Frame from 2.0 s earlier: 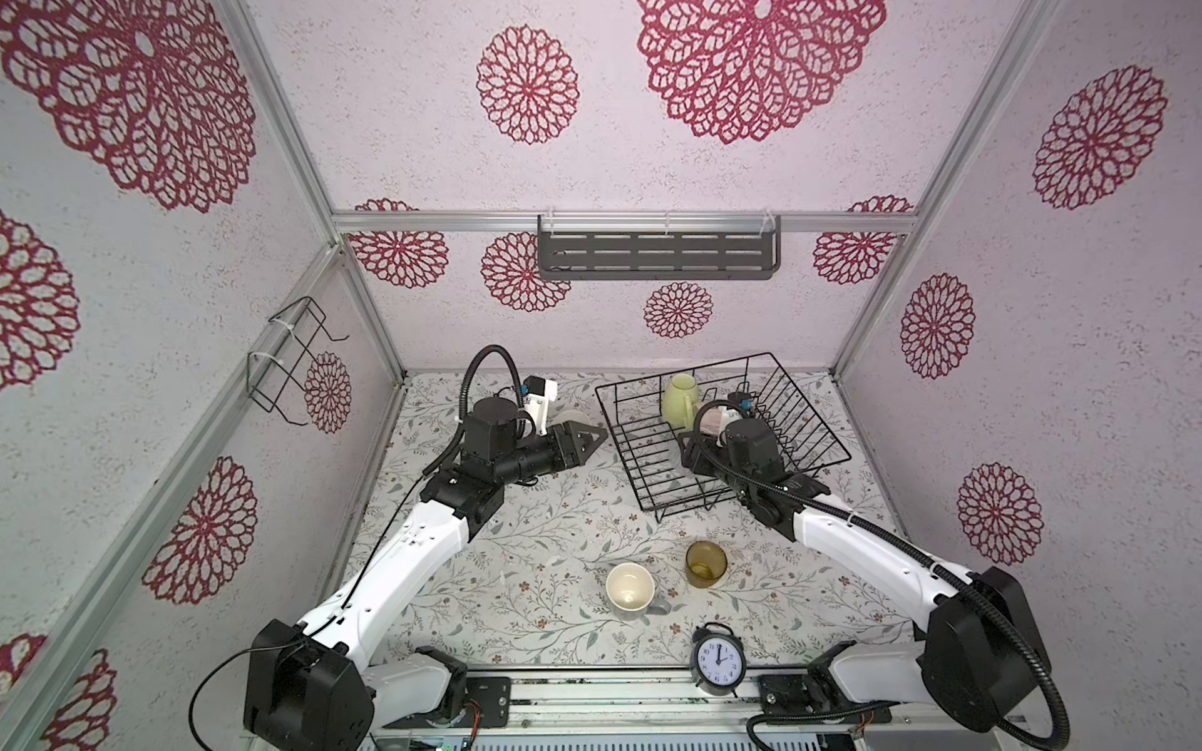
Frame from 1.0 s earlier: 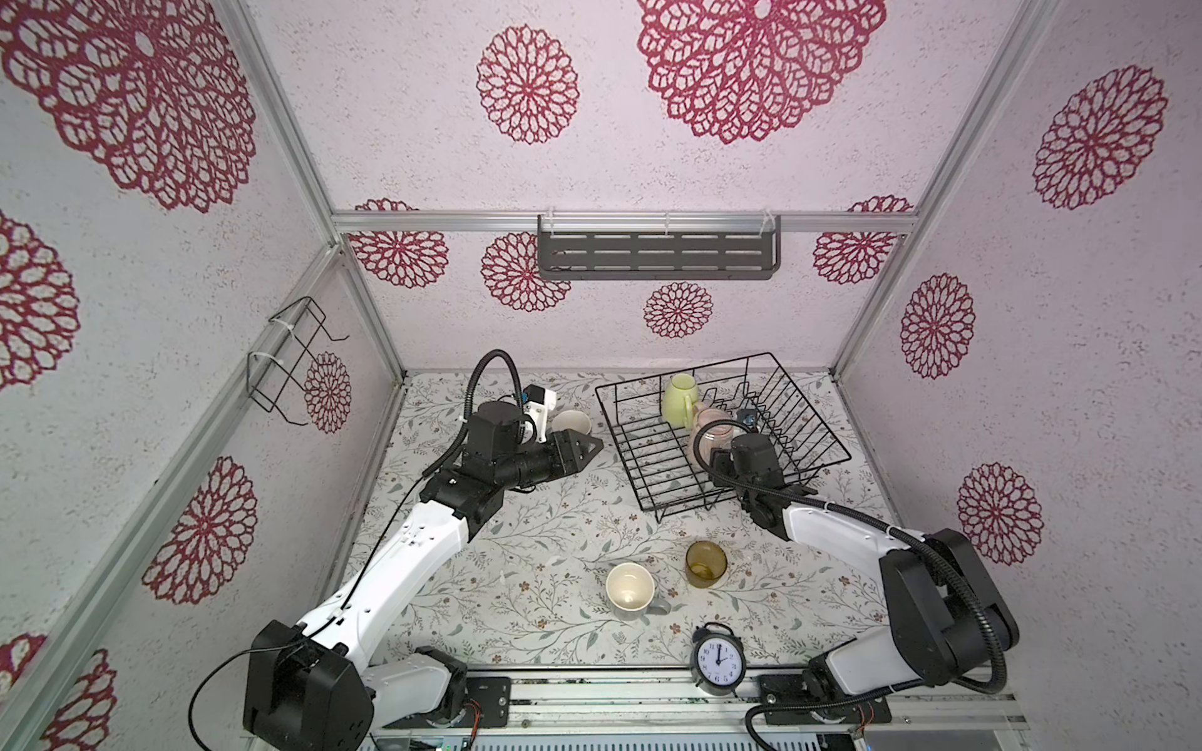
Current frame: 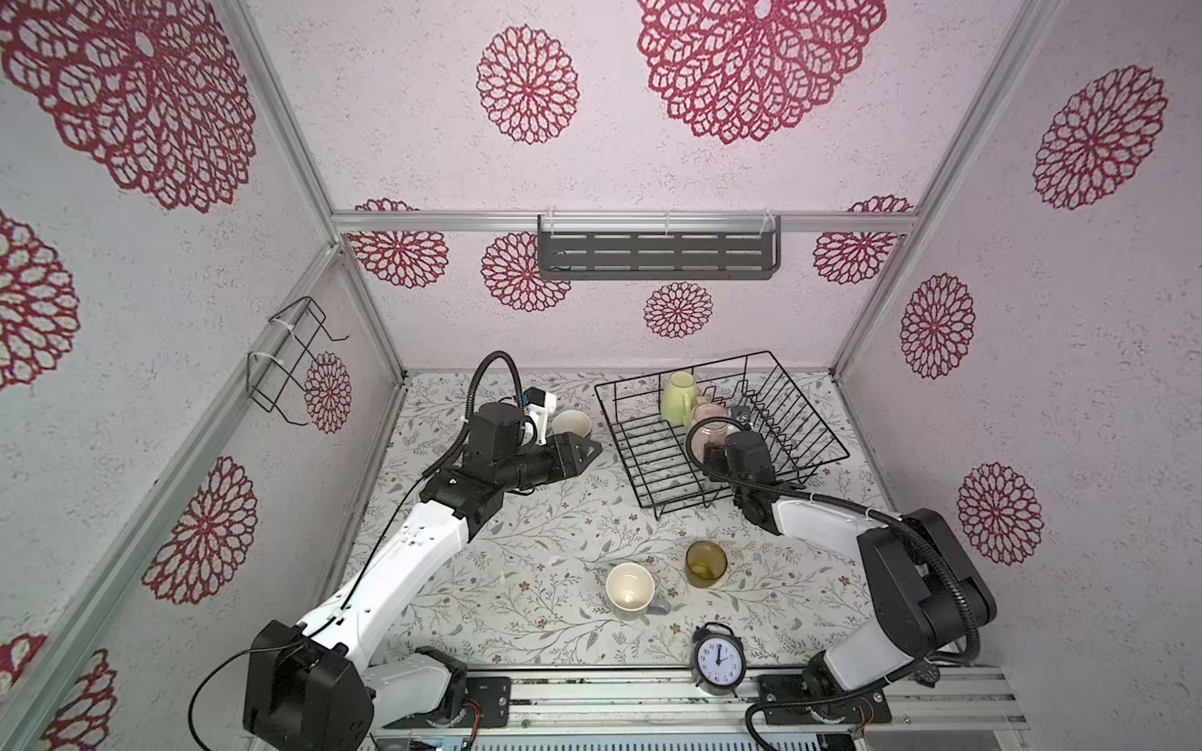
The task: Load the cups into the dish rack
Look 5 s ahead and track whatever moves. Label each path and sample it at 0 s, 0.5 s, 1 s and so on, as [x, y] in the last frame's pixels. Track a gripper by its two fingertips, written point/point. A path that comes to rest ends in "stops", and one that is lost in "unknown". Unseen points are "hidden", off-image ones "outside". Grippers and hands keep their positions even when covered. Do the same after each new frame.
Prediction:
robot's left gripper: [585, 453]/[600, 448] [584, 454]/[600, 449] [584, 456]/[599, 450] [582, 460]/[598, 455] [582, 461]/[597, 455] [582, 461]/[598, 456] [579, 469]/[597, 464] [552, 477]/[584, 468] [541, 465]/[577, 455] [555, 452]/[588, 448] [558, 462]/[581, 459]
robot's right gripper: [710, 446]/[746, 446] [712, 434]/[748, 436] [728, 456]/[749, 456] [725, 473]/[732, 473] [723, 462]/[729, 462] [722, 455]/[731, 455] [722, 450]/[740, 450] [723, 453]/[764, 452] [738, 435]/[788, 436] stops

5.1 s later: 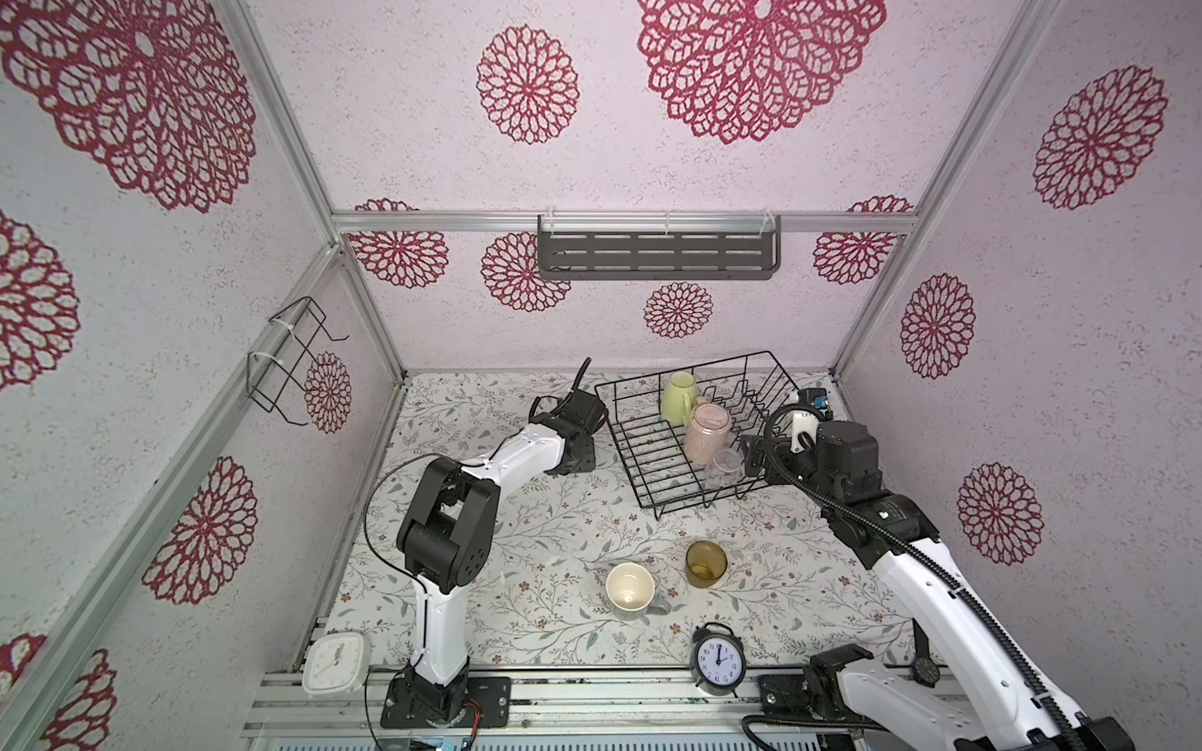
robot's left gripper: [557, 462]/[579, 460] [561, 463]/[577, 462] [564, 462]/[572, 462] [545, 489]/[552, 488] [533, 518]/[541, 517] [533, 506]/[551, 506] [538, 503]/[554, 503] [542, 507]/[550, 507] [545, 495]/[553, 495] [544, 517]/[552, 517] [558, 508]/[566, 509]
robot's right gripper: [743, 439]/[795, 439] [742, 440]/[793, 439] [739, 440]/[790, 439] [700, 448]/[736, 438] [696, 444]/[732, 435] [698, 446]/[736, 439] [700, 444]/[738, 439] [699, 445]/[737, 440] [695, 447]/[733, 442] [692, 452]/[729, 448] [677, 460]/[714, 450]

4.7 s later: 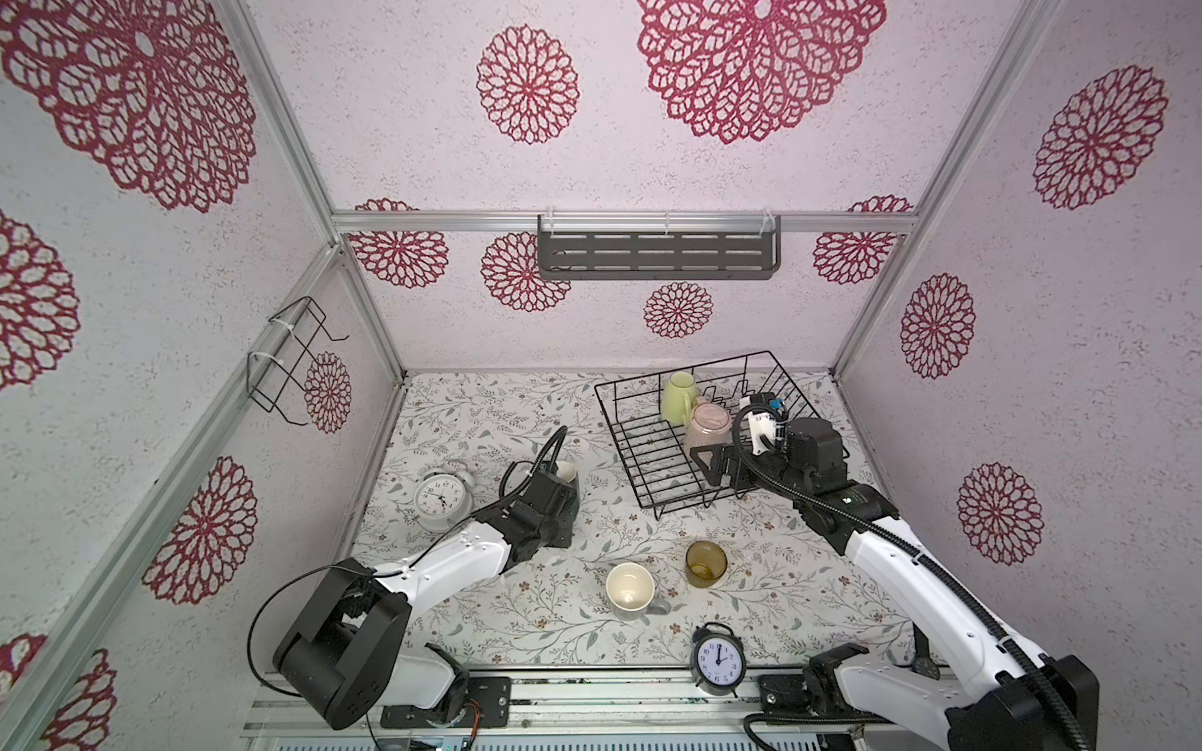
teal mug: [562, 486] [580, 458] [614, 452] [624, 418] [634, 395] [655, 394] [664, 401] [671, 405] stops
robot's left gripper: [552, 520]/[559, 521] [574, 491]/[581, 491] [608, 486]/[614, 487] [622, 463]/[627, 464] [641, 435]/[645, 436] [661, 435]/[663, 435] [669, 443]/[672, 444] [676, 448]/[678, 449] stops
robot's right gripper: [691, 452]/[728, 448] [659, 472]/[694, 451] [654, 484]/[681, 450] [668, 450]/[688, 427] [676, 407]/[675, 404] [662, 407]/[661, 405] [657, 415]/[658, 406] [661, 417]/[657, 402] [671, 412]/[662, 398] stops

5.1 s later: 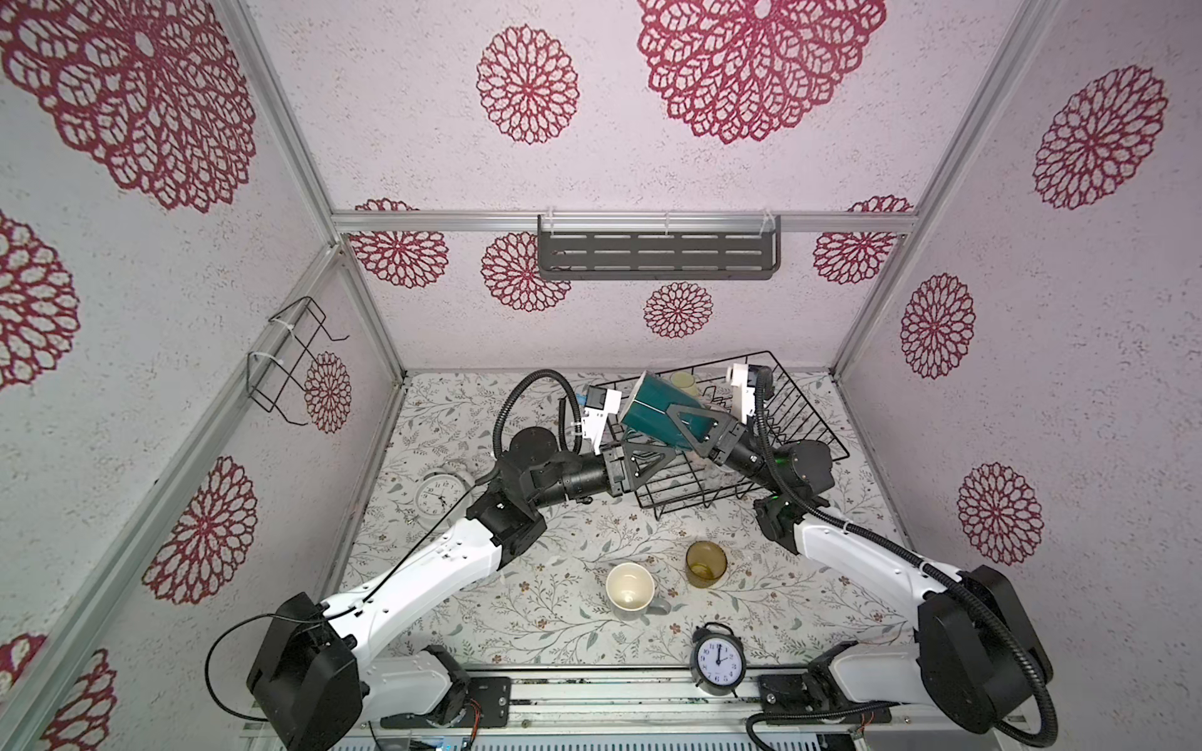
teal mug: [667, 411] [667, 411] [667, 415] [656, 415] [648, 428] [644, 433] [642, 432] [642, 430] stops
robot's left gripper: [671, 453]/[674, 454] [658, 447]/[669, 449] [636, 453]/[655, 454] [605, 453]/[628, 449] [564, 457]/[590, 448] [557, 465]/[584, 454] stops
robot's right gripper: [669, 406]/[660, 401] [671, 401]/[663, 404] [666, 402]/[669, 412] [654, 400]/[672, 409] [640, 423]/[672, 417] [633, 431]/[664, 417] [631, 428]/[661, 413] [629, 425]/[658, 409] [626, 417]/[660, 397] [627, 418]/[661, 402] [624, 408]/[655, 394]

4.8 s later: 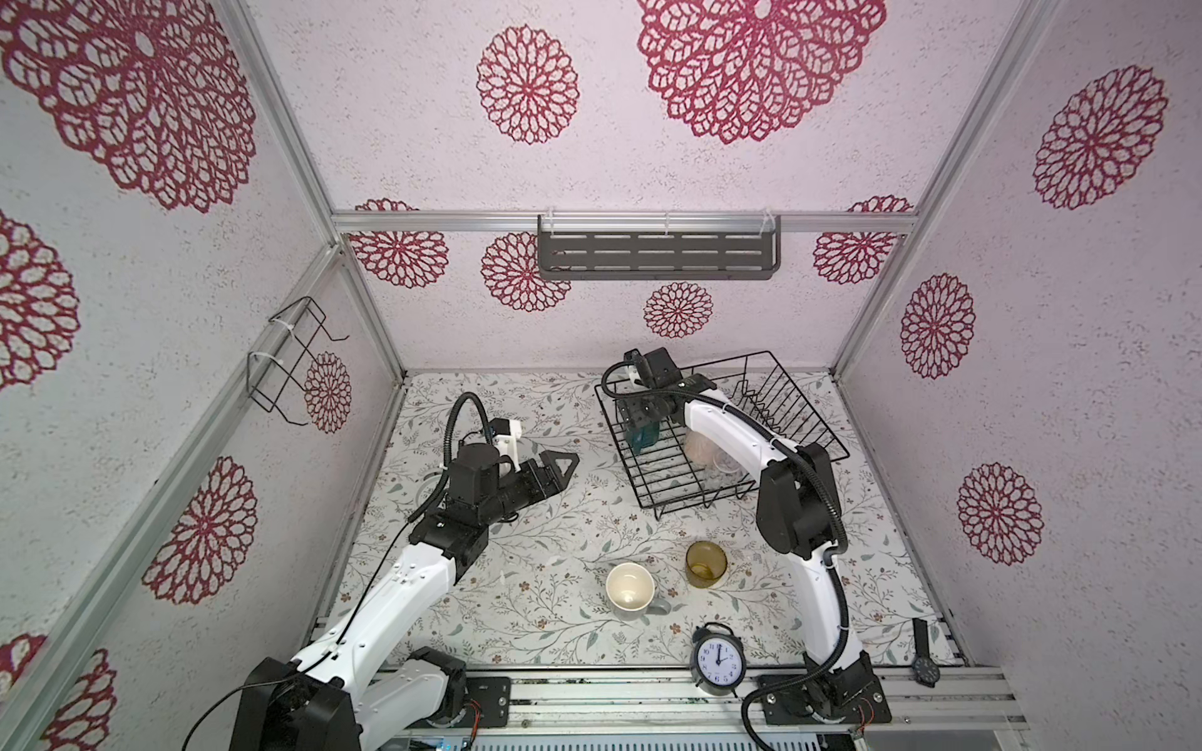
grey mug with cream interior: [631, 590] [631, 590] [631, 590] [631, 590] [630, 590] [612, 549] [599, 498] [622, 464] [646, 492] [658, 502] [664, 501]
robot's left gripper: [550, 471]/[577, 458] [548, 476]/[575, 463] [581, 504]/[613, 503] [600, 570]/[638, 580] [600, 588]/[619, 593] [601, 582]/[605, 583] [577, 496]/[580, 496] [605, 465]/[607, 464] [634, 499]/[635, 498] [644, 509]/[646, 508] [649, 503]/[650, 503]
robot's right gripper: [625, 413]/[658, 399] [618, 404]/[655, 388] [646, 396]/[691, 380] [719, 423]/[772, 417] [722, 422]/[776, 418] [723, 422]/[776, 418] [696, 433]/[739, 421] [665, 493]/[692, 446] [653, 529]/[670, 465] [643, 534]/[649, 471] [643, 530]/[650, 474]

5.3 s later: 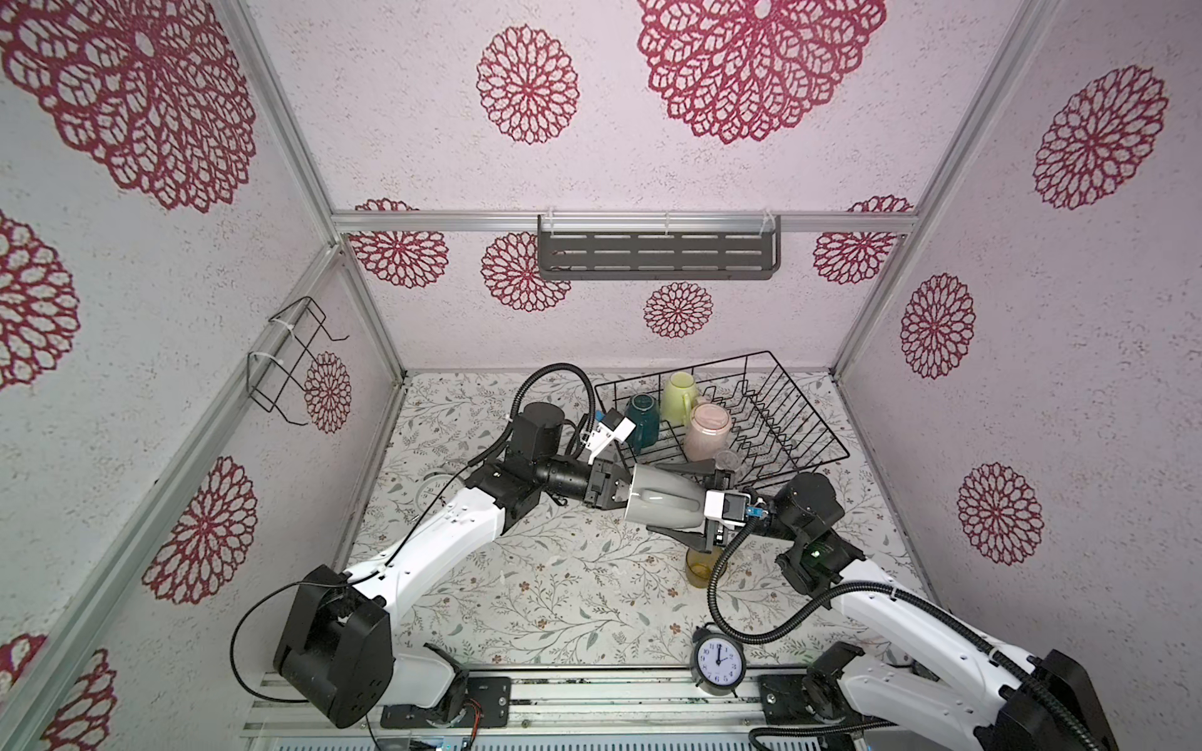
grey mug with cream interior: [667, 498] [664, 483] [671, 431] [677, 430] [673, 455] [668, 466] stops
robot's left gripper: [655, 500]/[656, 500] [655, 488]/[661, 486] [586, 464]/[596, 453] [527, 460]/[543, 444] [518, 471]/[537, 454] [516, 479]/[536, 462] stops
robot's right gripper: [646, 526]/[654, 471] [645, 517]/[651, 463] [659, 455]/[675, 417] [668, 459]/[692, 435] [662, 474]/[681, 445] [665, 486]/[681, 456] [655, 478]/[675, 442] [652, 452]/[687, 423] [662, 458]/[701, 445] [656, 472]/[689, 463] [655, 460]/[685, 449]

